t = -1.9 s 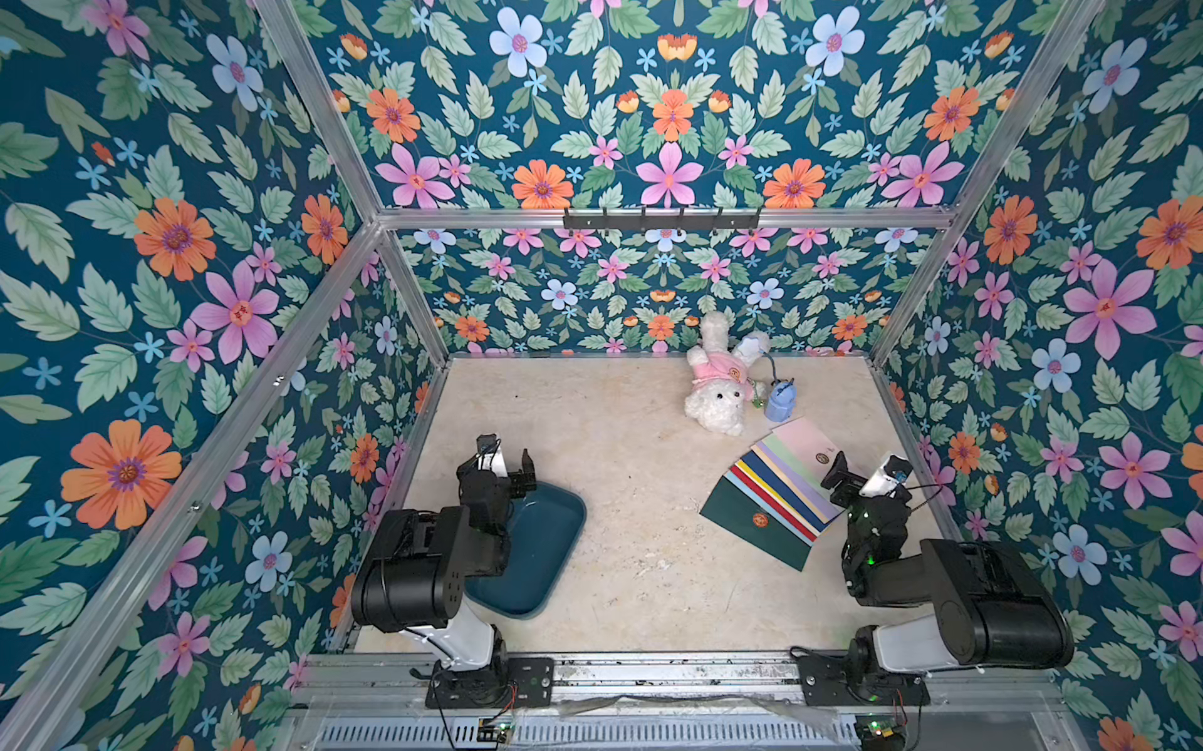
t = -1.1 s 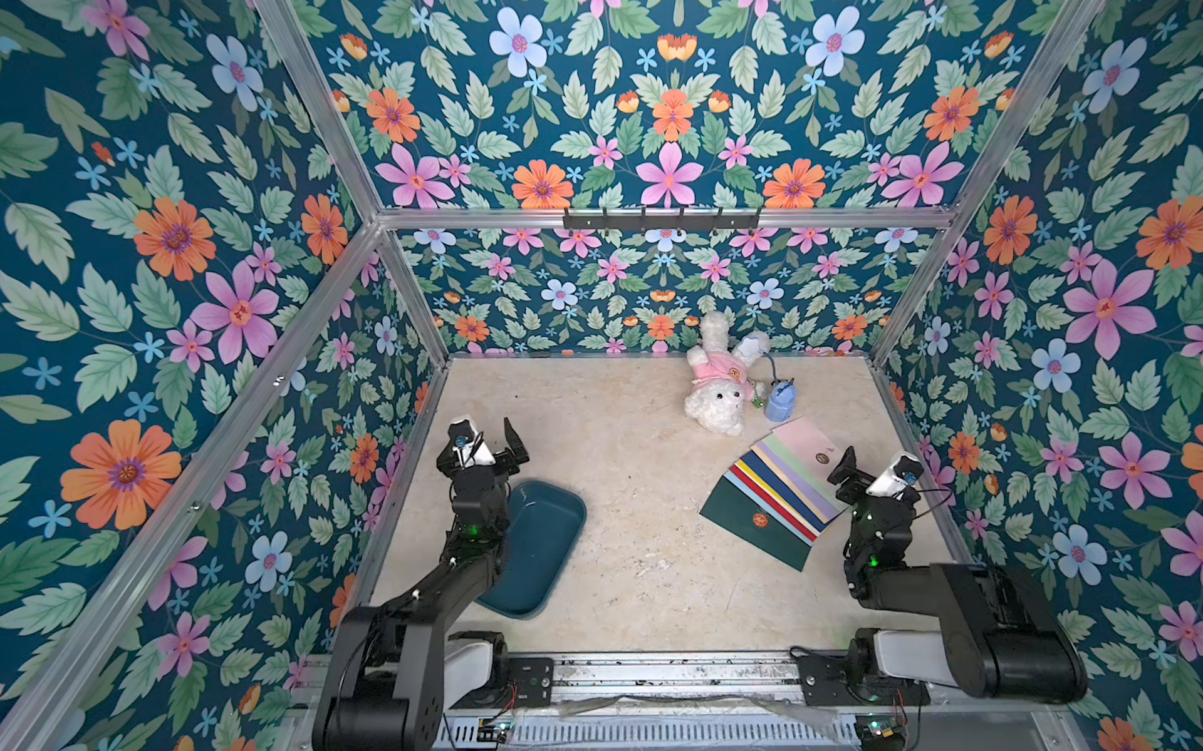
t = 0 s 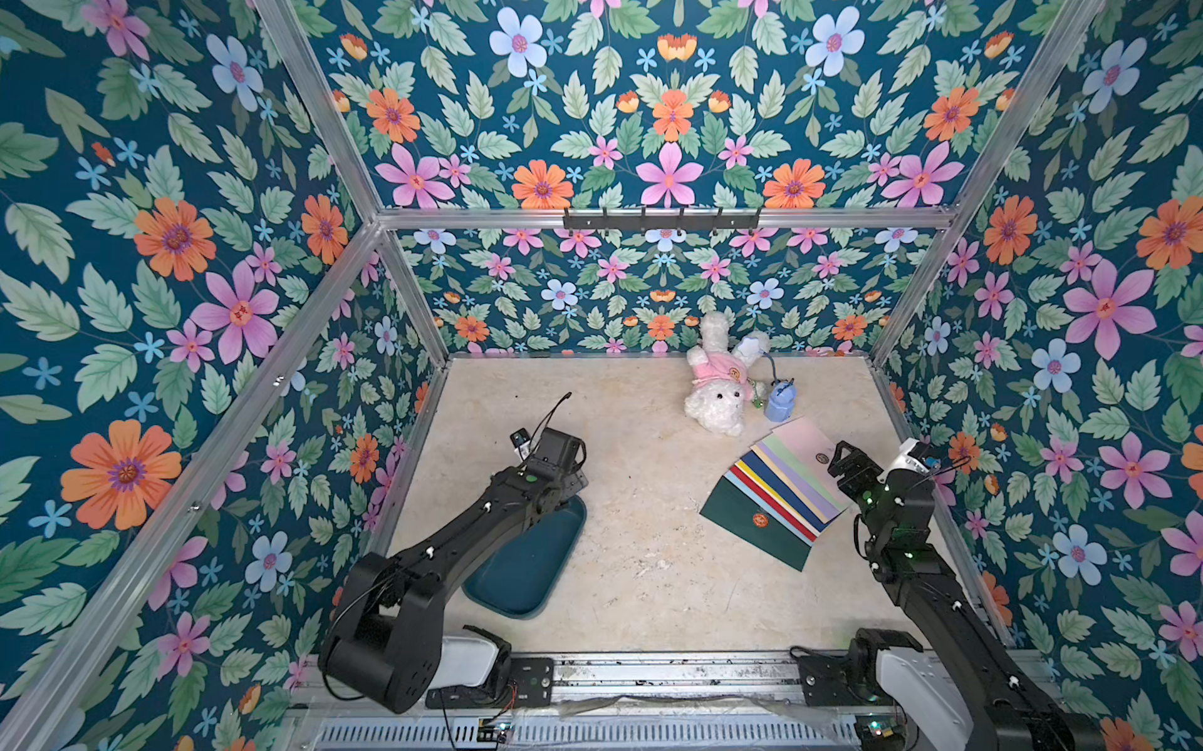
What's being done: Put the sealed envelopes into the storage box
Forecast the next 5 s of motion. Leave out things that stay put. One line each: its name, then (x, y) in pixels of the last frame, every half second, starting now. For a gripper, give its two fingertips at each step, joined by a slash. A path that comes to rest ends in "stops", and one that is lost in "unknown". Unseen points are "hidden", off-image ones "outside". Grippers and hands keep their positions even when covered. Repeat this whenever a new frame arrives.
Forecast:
teal storage box: (524, 548) (515, 520) (556, 505) (597, 489) stops
pink envelope: (814, 464) (814, 464) (814, 464) (814, 464) (814, 464) (796, 469) (782, 475) stops
light green envelope: (803, 475) (803, 475) (803, 475) (803, 475) (803, 475) (786, 479) (775, 483) stops
lavender envelope: (795, 481) (795, 481) (795, 481) (795, 481) (795, 481) (778, 486) (769, 489) stops
tan envelope: (789, 486) (789, 486) (789, 486) (789, 486) (789, 486) (771, 492) (763, 493) stops
robot's left gripper: (539, 493)/(571, 473) (565, 486)/(571, 483) (646, 478)/(649, 478) (652, 471)/(684, 466) (674, 503)/(704, 504) (697, 517)/(726, 520) (696, 516)/(726, 520) (752, 486)/(774, 488) (752, 478)/(768, 479) stops
robot's right gripper: (840, 444)/(869, 468) (839, 448)/(868, 472) (836, 450)/(865, 474) (825, 442)/(854, 467) (806, 436)/(834, 460) (785, 450)/(812, 468) (767, 452)/(799, 469) (799, 457)/(829, 478) (793, 462)/(822, 482) (790, 469)/(817, 489) (788, 471)/(812, 490)

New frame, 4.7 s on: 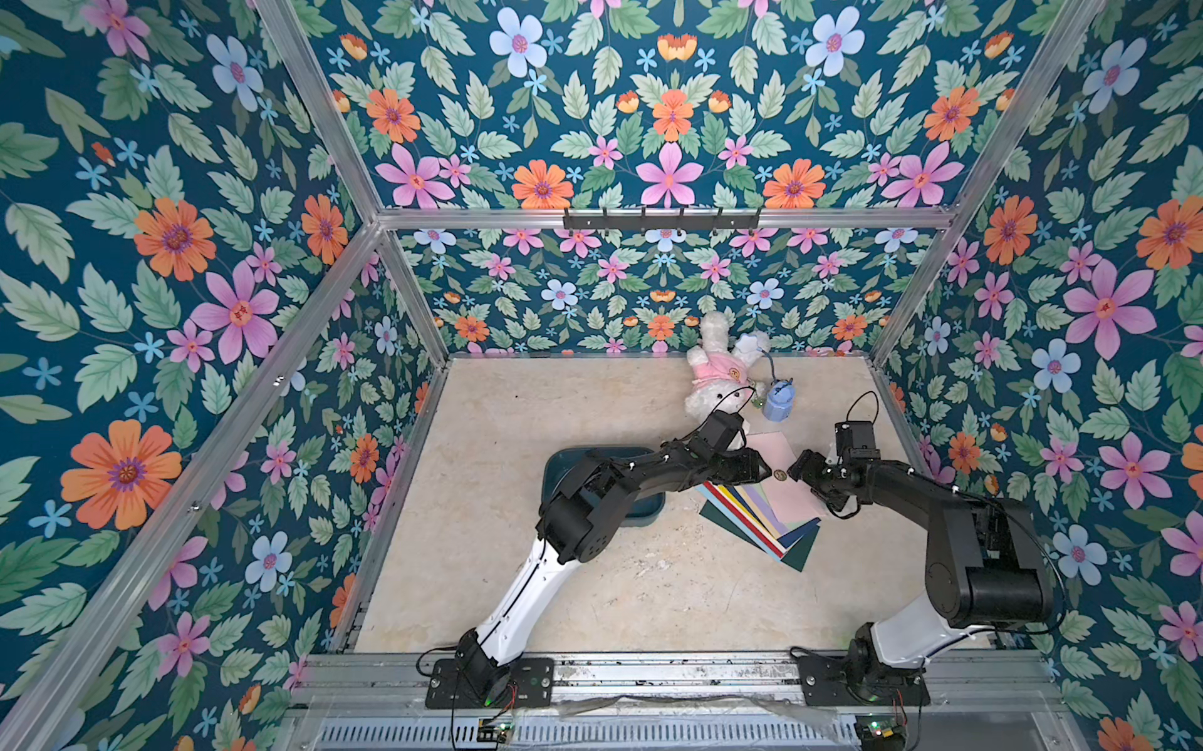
pink envelope: (778, 479) (777, 474) (775, 469) (754, 456) (726, 447) (709, 447) (690, 413) (642, 406) (618, 452) (614, 478) (610, 489)
robot's left gripper: (755, 474)/(771, 472) (763, 473)/(770, 471) (764, 469)/(764, 469) (742, 462)/(742, 463) (702, 455)/(702, 455) (687, 455)/(687, 455) (619, 431)/(643, 428) (495, 478)/(538, 459) (477, 488)/(521, 468) stops
robot's right gripper: (789, 471)/(815, 491) (787, 471)/(810, 489) (792, 456)/(817, 476) (785, 432)/(800, 443) (744, 441)/(750, 440) (726, 444)/(728, 441) (709, 414)/(710, 414) (647, 399)/(648, 399) (621, 448)/(621, 447) (613, 476)/(613, 475) (611, 485)/(611, 480)

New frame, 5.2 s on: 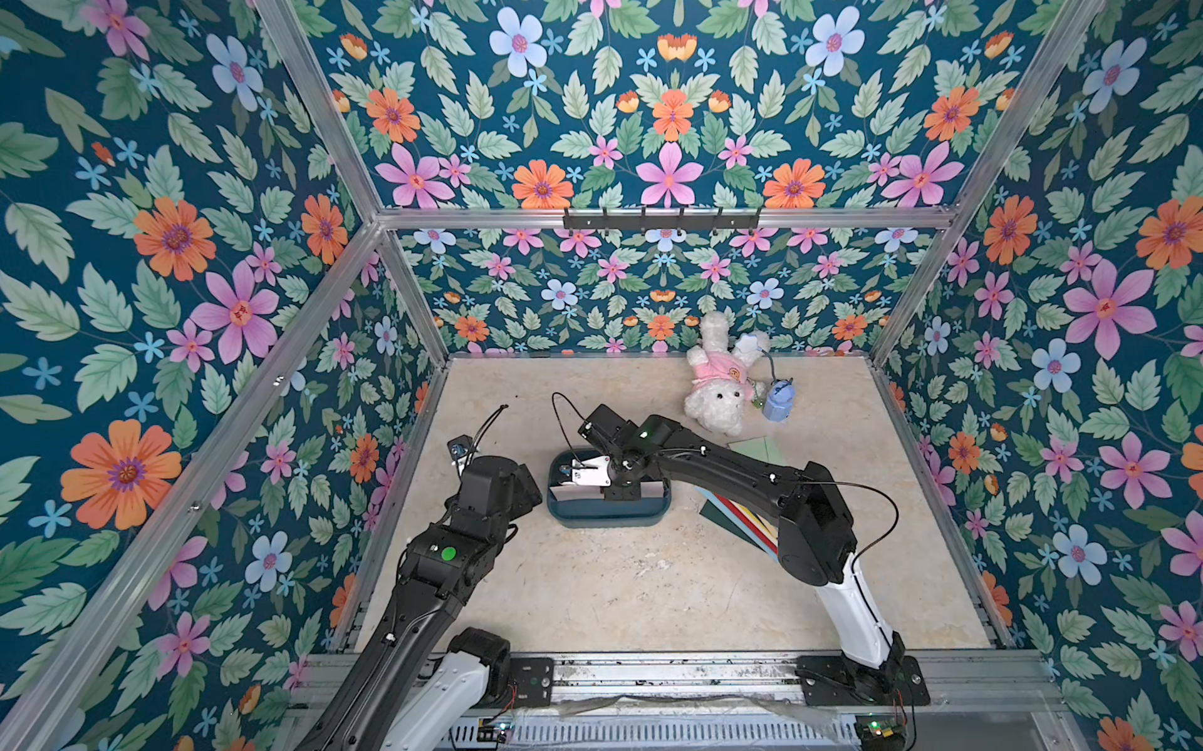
light green envelope: (773, 484) (773, 484) (773, 484) (773, 484) (773, 484) (774, 484) (774, 484) (769, 482) (762, 472) (752, 457) (731, 442)
robot's left gripper: (480, 493)/(524, 473) (482, 493)/(526, 473) (488, 494)/(531, 475) (575, 482)/(604, 473) (698, 469)/(722, 466) (740, 475)/(760, 470) (744, 480)/(765, 476) (746, 479)/(766, 474) (754, 475)/(754, 475) (751, 465)/(752, 465) (717, 452)/(717, 452)
robot's right gripper: (611, 487)/(611, 478) (611, 476)/(611, 459) (613, 447)/(619, 422) (691, 438)/(711, 427) (796, 459)/(816, 470) (793, 464)/(810, 477) (789, 471)/(805, 483) (784, 473)/(798, 484) (775, 471)/(789, 482) (780, 443)/(795, 453) (749, 441)/(753, 441)

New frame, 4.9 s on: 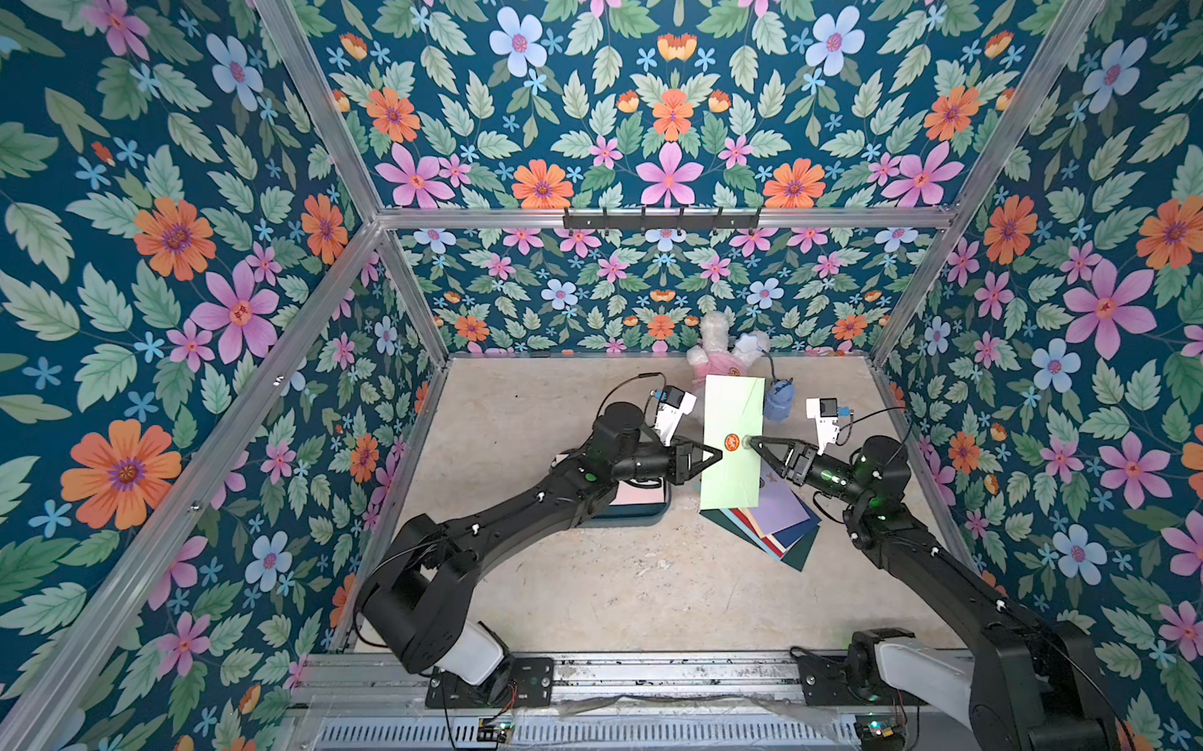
light green envelope: (731, 443) (726, 435) (673, 409) (617, 441) (618, 479) stops
robot's left gripper: (721, 452)/(721, 452) (705, 450)/(708, 451) (525, 467)/(562, 452) (491, 478)/(532, 464) (492, 482)/(535, 470) (495, 483)/(538, 471) (502, 484)/(544, 474) (600, 483)/(630, 479) (714, 478)/(738, 476) (728, 486)/(751, 483) (731, 483)/(754, 480)
robot's right gripper: (752, 440)/(757, 440) (732, 434)/(732, 434) (673, 406)/(673, 406) (613, 440)/(613, 440) (616, 478)/(616, 477) (612, 484)/(613, 471) (611, 433)/(619, 416) (738, 440)/(754, 441) (782, 462)/(796, 470) (776, 471)/(790, 480) (772, 474)/(784, 483)

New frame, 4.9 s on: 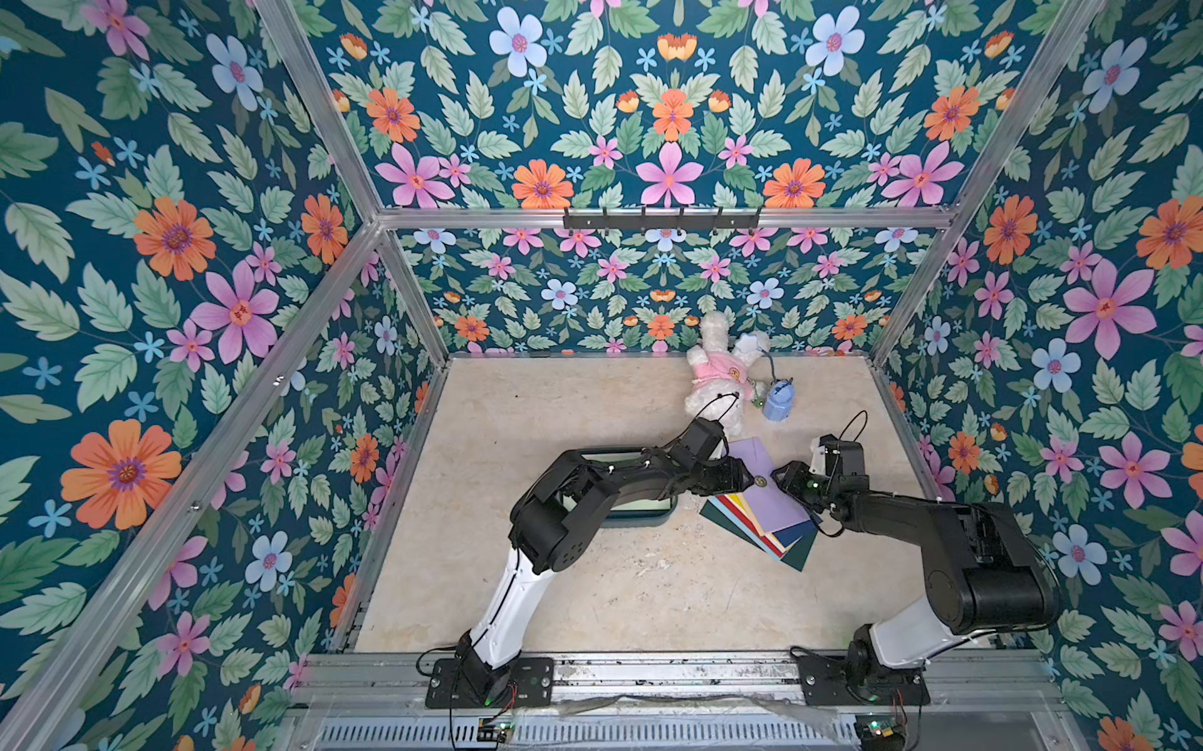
lavender envelope: (761, 486) (760, 485) (758, 482) (757, 478) (754, 467) (738, 451) (718, 449) (714, 449) (681, 429) (627, 434) (619, 460)
robot's left gripper: (731, 483)/(753, 480) (732, 482)/(755, 478) (734, 481)/(753, 477) (742, 476)/(743, 476) (741, 466)/(742, 466) (729, 453)/(730, 453) (698, 452)/(698, 452) (691, 452)/(691, 453) (574, 449)/(608, 449) (523, 477)/(562, 475) (526, 480)/(564, 480)
robot's right gripper: (773, 475)/(785, 484) (767, 472)/(777, 480) (756, 473)/(765, 480) (753, 472)/(761, 479) (763, 450)/(774, 459) (773, 439)/(784, 442) (741, 448)/(749, 441) (723, 453)/(724, 450) (699, 429)/(699, 429) (633, 437)/(633, 437) (622, 464)/(622, 464)

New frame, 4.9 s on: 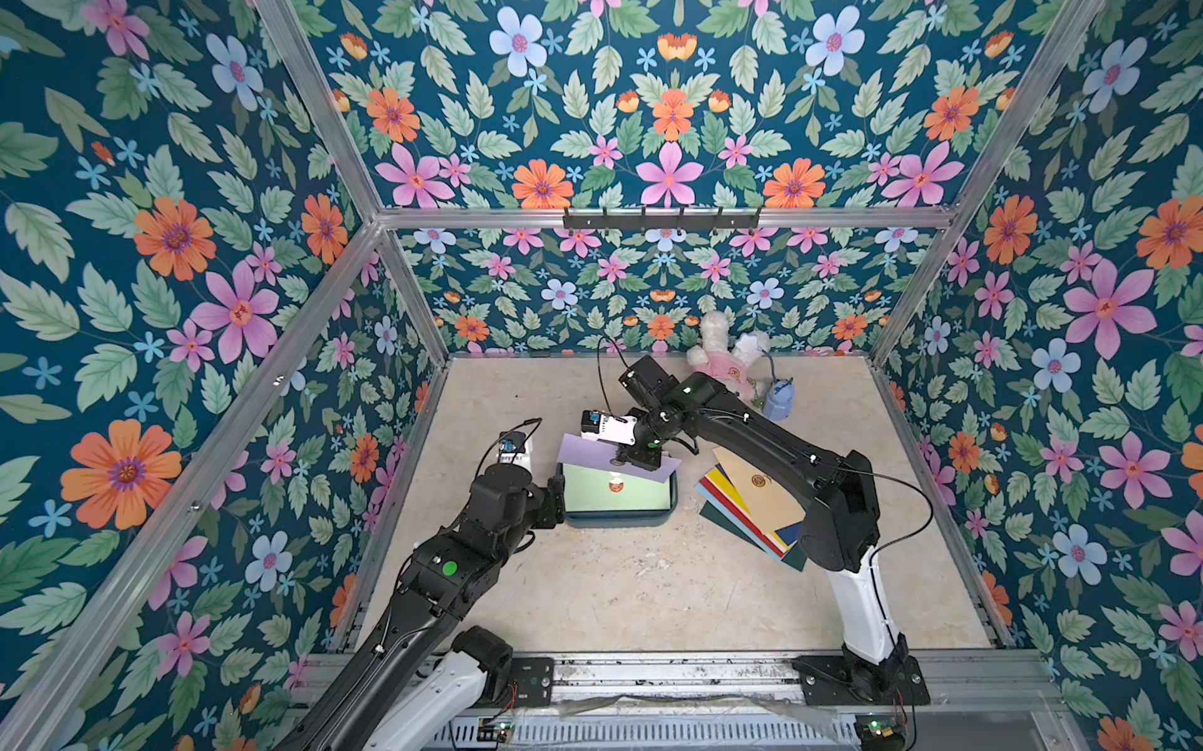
lavender envelope: (618, 458) (620, 467) (621, 476) stops
tan envelope: (759, 486) (759, 486) (759, 486) (759, 486) (759, 486) (759, 486) (759, 486) (758, 485) (749, 480) (741, 477) (744, 456)
robot's left gripper: (525, 480)/(563, 480) (529, 478)/(568, 479) (529, 478)/(568, 479) (529, 479)/(568, 478) (625, 479)/(654, 480) (708, 476)/(733, 475) (722, 486)/(746, 483) (722, 490)/(746, 487) (726, 490)/(749, 486) (733, 485)/(742, 483) (738, 467)/(739, 467)
robot's right gripper: (620, 458)/(620, 457) (628, 480)/(628, 479) (623, 489)/(623, 474) (624, 450)/(631, 434) (729, 441)/(744, 439) (788, 456)/(801, 464) (784, 467)/(797, 477) (777, 477)/(788, 487) (763, 475)/(773, 484) (751, 474)/(760, 482) (753, 457)/(765, 467)

